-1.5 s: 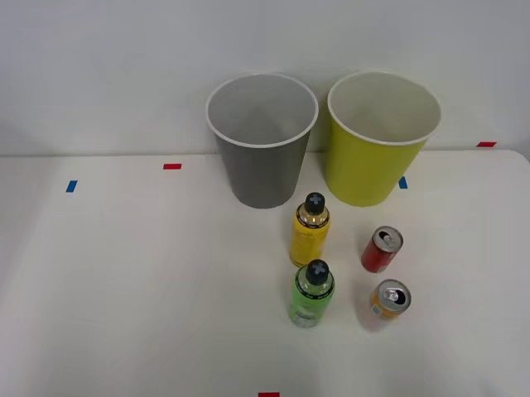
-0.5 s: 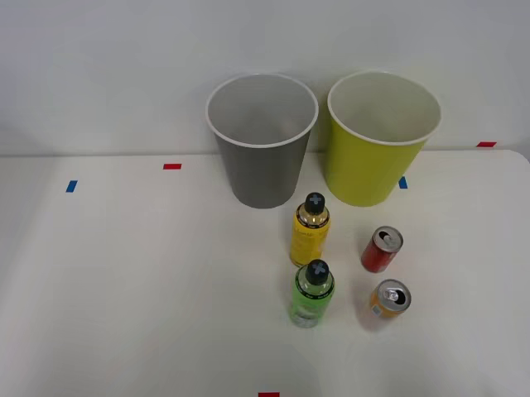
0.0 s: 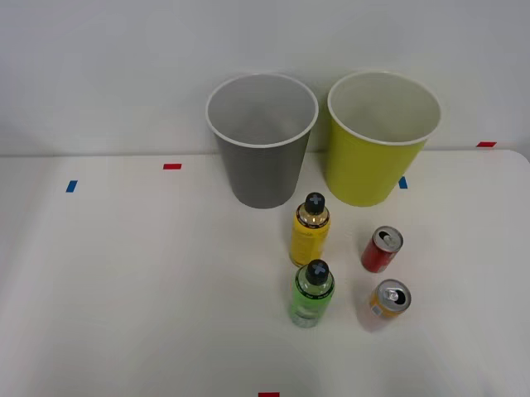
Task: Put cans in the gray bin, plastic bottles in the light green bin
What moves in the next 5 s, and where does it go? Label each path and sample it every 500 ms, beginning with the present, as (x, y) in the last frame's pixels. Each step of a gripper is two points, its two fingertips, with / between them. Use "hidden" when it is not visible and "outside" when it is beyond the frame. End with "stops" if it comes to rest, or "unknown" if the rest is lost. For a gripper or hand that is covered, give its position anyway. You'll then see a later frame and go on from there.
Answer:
robot's right gripper: outside outside outside outside outside outside (418, 377)/(467, 348) (399, 347)/(446, 322) (369, 314)/(415, 293) (359, 300)/(405, 280) (369, 295)/(395, 283)

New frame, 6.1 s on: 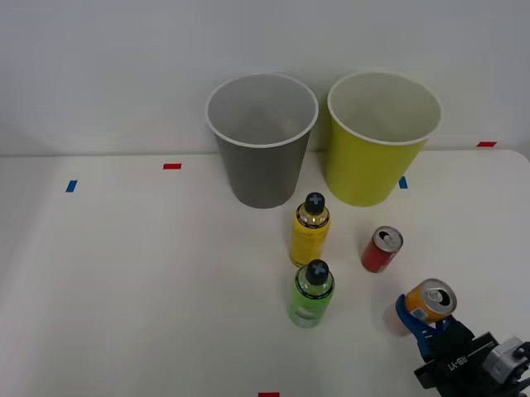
orange can with pink wrap: (422, 307) (428, 263) (409, 199) (377, 123) (343, 67) (290, 39) (250, 22) (251, 22) (252, 134) hidden hidden
robot's right gripper: (408, 293)/(409, 293) (425, 259)/(426, 258) (412, 179)/(413, 179) (377, 101)/(378, 101) (334, 51)/(336, 51) (282, 24)/(283, 24) (241, 9)/(243, 9) (244, 12)/(246, 12) (222, 13)/(271, 11) (219, 11)/(275, 9) (228, 4)/(283, 3)

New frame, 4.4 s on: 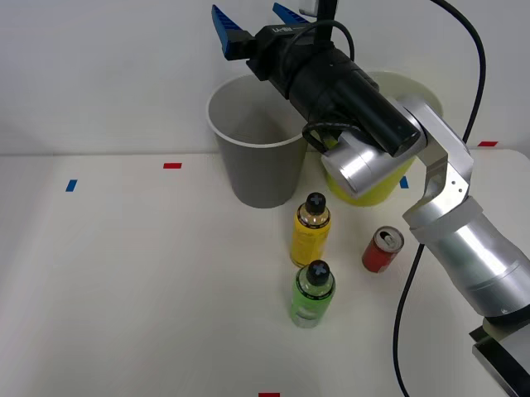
robot's right gripper: (219, 11)/(275, 9) (222, 8)/(277, 6) (267, 23)/(316, 26) (341, 111)/(385, 112) (406, 212)/(459, 208) (439, 284)/(502, 275) (480, 358)/outside outside outside outside outside

